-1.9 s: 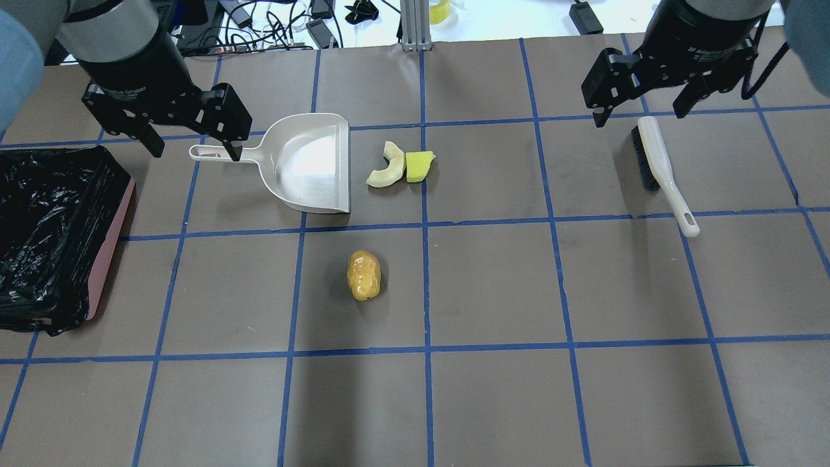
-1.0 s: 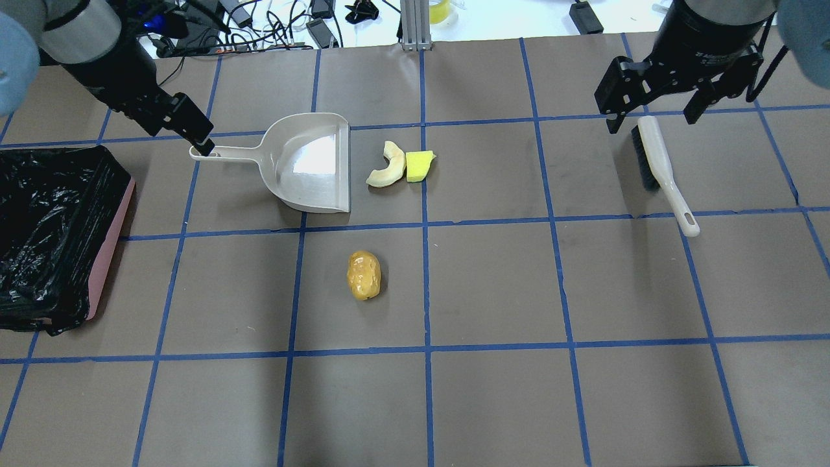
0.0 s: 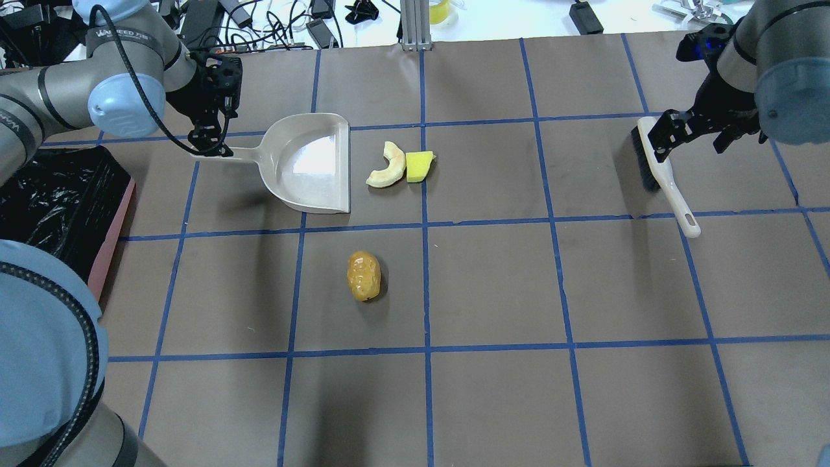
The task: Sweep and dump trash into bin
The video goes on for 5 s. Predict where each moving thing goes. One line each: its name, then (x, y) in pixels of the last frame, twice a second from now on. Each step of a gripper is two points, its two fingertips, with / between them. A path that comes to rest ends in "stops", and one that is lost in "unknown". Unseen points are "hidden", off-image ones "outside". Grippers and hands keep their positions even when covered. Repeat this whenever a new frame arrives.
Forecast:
white brush with black bristles: (661, 169) (661, 169) (661, 169) (661, 169) (662, 169) (662, 169) (642, 165) (621, 162) (588, 161) (532, 169) (492, 173)
robot's left gripper: (233, 120)/(230, 156) (223, 128)/(222, 158) (214, 144)/(216, 167) (211, 148)/(213, 171) (216, 152)/(217, 175) (221, 157)/(221, 180) (228, 158)/(228, 181) (238, 160)/(238, 181) (247, 158)/(247, 180) (251, 169)/(251, 172) (254, 169)/(254, 172)
robot's right gripper: (660, 157)/(715, 149) (664, 172)/(715, 166) (656, 199)/(701, 195) (655, 208)/(697, 204) (660, 211)/(690, 208) (670, 213)/(688, 211) (683, 211)/(697, 210) (662, 205)/(676, 203) (593, 204)/(607, 203) (528, 214)/(541, 215) (486, 217)/(499, 219)

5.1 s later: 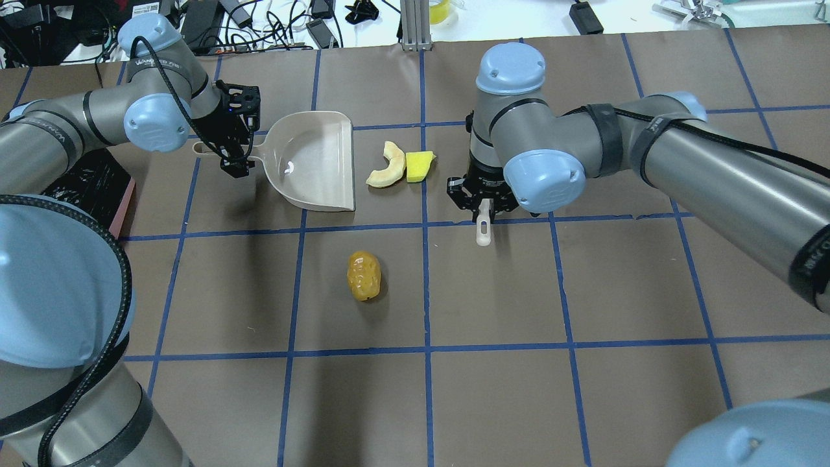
white dustpan: (300, 158) (300, 158) (299, 158) (297, 157) (295, 156) (294, 159) (292, 166) (288, 180) (283, 198) (284, 214) (285, 223)
white brush with black bristles: (482, 174) (448, 177) (411, 178) (374, 179) (336, 180) (340, 181) (373, 182) (387, 215) (390, 264) (391, 290) (374, 290)
pale curved food scrap: (388, 166) (388, 166) hidden hidden hidden hidden (306, 189) (303, 201) (298, 220) (299, 238) hidden
yellow sponge piece: (419, 166) (419, 166) hidden hidden hidden hidden (326, 161) (323, 172) (318, 190) (319, 206) (320, 211)
robot's left gripper: (254, 169)/(254, 172) (254, 169)/(254, 172) (254, 169)/(254, 172) (253, 168)/(253, 171) (252, 167)/(252, 170) (246, 165)/(246, 168) (245, 175)/(244, 178) (244, 183)/(243, 187) (239, 203)/(238, 206) (240, 226)/(239, 230) (242, 236)/(241, 240)
robot's right gripper: (476, 218)/(490, 219) (443, 221)/(456, 222) (413, 224)/(426, 225) (361, 222)/(374, 225) (314, 222)/(326, 227) (302, 226)/(316, 231) (352, 220)/(366, 224) (388, 262)/(402, 265) (391, 306)/(407, 309) (379, 336)/(395, 338) (370, 352)/(385, 354)

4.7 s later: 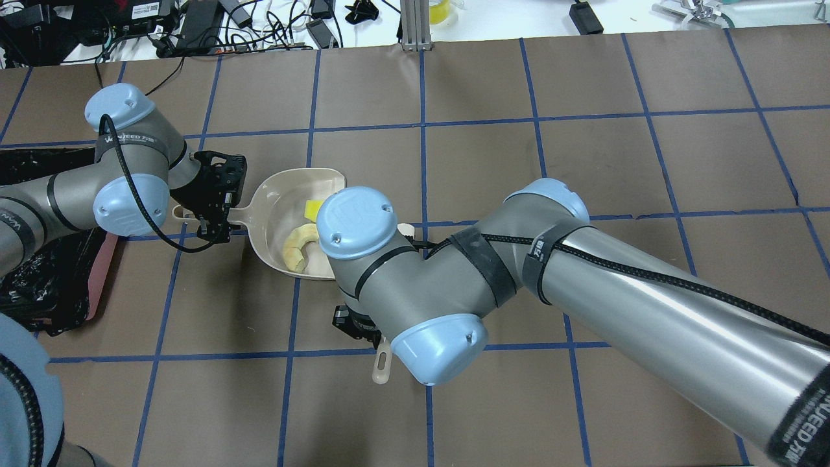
white dustpan: (285, 221) (285, 224) (285, 228) (284, 230) (278, 229) (268, 222) (244, 203) (181, 174) (81, 169) (18, 185) hidden
white brush with black bristles: (392, 297) (361, 285) (331, 272) (313, 263) (323, 254) (383, 212) (485, 149) (600, 124) (650, 129) (663, 138) (663, 146)
pale curved food scrap: (300, 245) hidden hidden hidden hidden (265, 246) (241, 228) (178, 203) (71, 203) hidden hidden
yellow sponge piece: (320, 211) (320, 210) (320, 208) (318, 208) (316, 208) hidden (264, 180) (202, 149) (97, 143) hidden hidden
golden brown potato: hidden hidden hidden hidden hidden hidden (266, 217) (205, 189) (97, 184) (23, 201) hidden
robot's left gripper: (241, 231)/(240, 234) (242, 240)/(242, 243) (242, 241)/(241, 244) (241, 239)/(240, 243) (234, 237)/(234, 241) (223, 232)/(223, 236) (204, 226)/(204, 230) (136, 199)/(135, 203) (30, 203)/(30, 207) outside outside
robot's right gripper: (380, 345)/(395, 346) (358, 351)/(373, 353) (316, 326)/(330, 330) (284, 303)/(298, 308) (300, 306)/(314, 311) (364, 265)/(379, 268) (476, 193)/(491, 195) (600, 166)/(615, 167) (665, 172)/(679, 172) (672, 178)/(686, 178) (673, 187)/(687, 186)

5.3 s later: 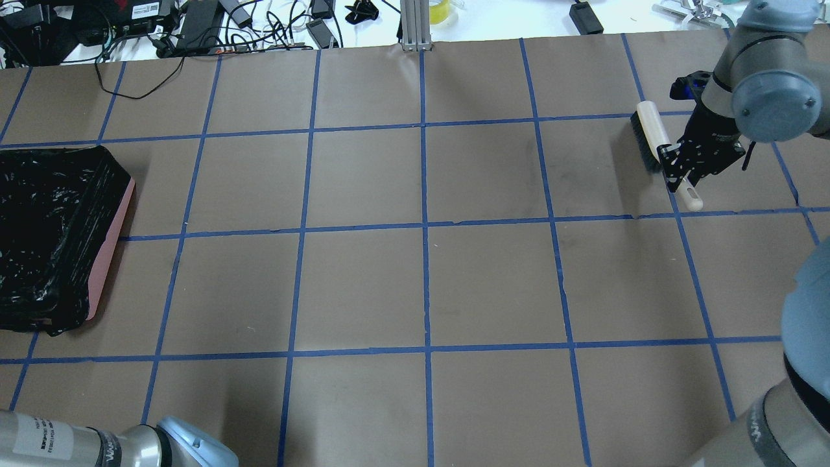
white dustpan: hidden hidden hidden hidden hidden hidden (6, 165) (48, 148) (168, 124) (240, 128) (269, 144)
yellow sponge piece: hidden hidden hidden hidden (6, 226) (6, 256) (6, 256) (6, 256) (6, 256) hidden hidden
robot's left gripper: outside outside outside outside outside outside outside outside (123, 118)/(122, 122) (197, 132)/(197, 136) (228, 151)/(227, 154)
robot's right gripper: (672, 189)/(686, 189) (670, 191)/(685, 190) (670, 179)/(717, 176) (687, 144)/(746, 137) (684, 122)/(744, 114) (684, 122)/(743, 112) (682, 125)/(741, 114) (679, 126)/(736, 114) (669, 120)/(727, 108) (623, 116)/(689, 101) (619, 116)/(688, 99)

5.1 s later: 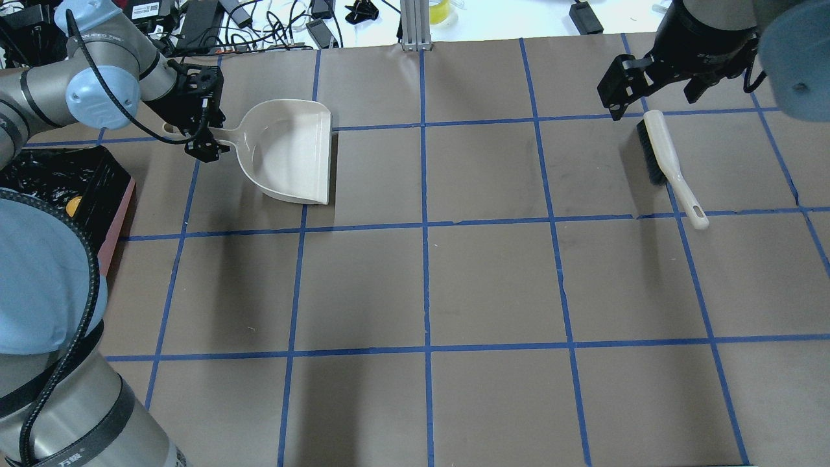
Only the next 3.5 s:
white dustpan: (276, 148) (282, 153) (288, 157) (290, 161) stops
robot's left gripper: (230, 153)/(229, 156) (238, 155)/(238, 158) (245, 161)/(244, 164) (248, 161)/(248, 165) (255, 143)/(252, 167) (256, 132)/(262, 159) (239, 135)/(264, 159) (184, 136)/(232, 152)
robot's right gripper: (614, 114)/(683, 99) (596, 116)/(664, 105) (602, 134)/(673, 128) (607, 136)/(677, 129) (606, 144)/(675, 137) stops

